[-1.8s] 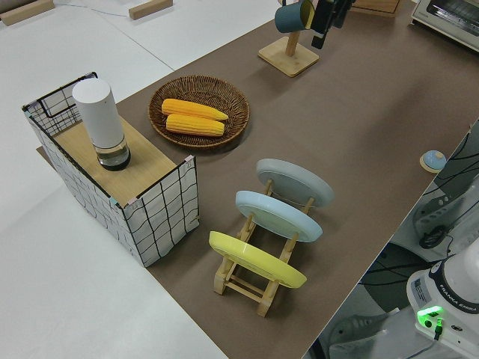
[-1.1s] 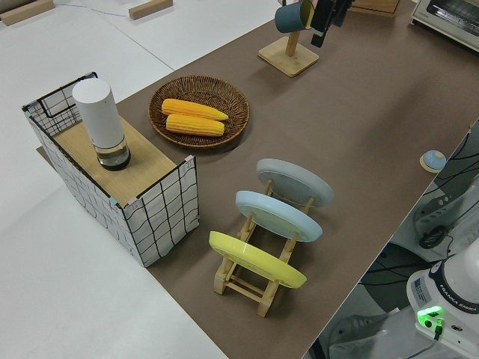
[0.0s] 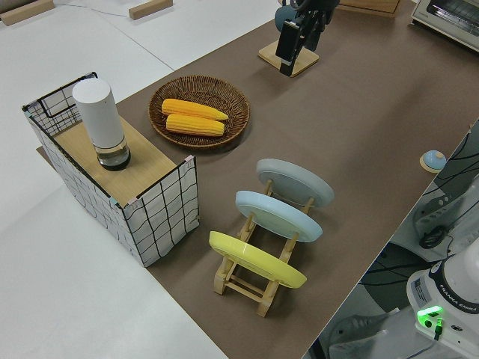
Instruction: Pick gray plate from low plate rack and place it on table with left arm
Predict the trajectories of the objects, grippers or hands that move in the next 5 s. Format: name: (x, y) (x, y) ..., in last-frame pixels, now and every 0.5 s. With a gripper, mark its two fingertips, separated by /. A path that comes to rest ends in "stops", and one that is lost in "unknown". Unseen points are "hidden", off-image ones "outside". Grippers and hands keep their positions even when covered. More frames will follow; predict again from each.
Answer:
gray plate: (295, 182) (295, 182) (295, 182) (295, 182) (295, 182) (295, 182) (295, 182) (295, 180) (296, 177) (297, 173) (311, 151)
robot's left gripper: (306, 52)/(284, 74) (297, 73)/(276, 97) (301, 97)/(280, 122) (301, 121)/(281, 146) (302, 140)/(282, 164) (303, 155)/(283, 177) (302, 164)/(283, 186) (296, 174)/(287, 183) (291, 178)/(290, 180) (292, 172)/(290, 174) (307, 144)/(305, 146)

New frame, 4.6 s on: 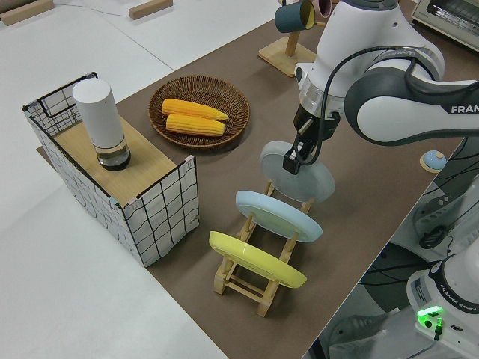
gray plate: (297, 172) (314, 145) (331, 119) (348, 97) (361, 97) (372, 96) hidden hidden (349, 145) (343, 151) (338, 157)
robot's left gripper: (293, 169)/(291, 171) (311, 138)/(310, 139) (327, 111)/(326, 112) (343, 93)/(342, 95) (357, 89)/(355, 92) (364, 101)/(362, 104) (354, 127)/(352, 130) (342, 148)/(340, 150) (341, 147)/(337, 152) (344, 132)/(323, 157) (330, 118)/(307, 141)

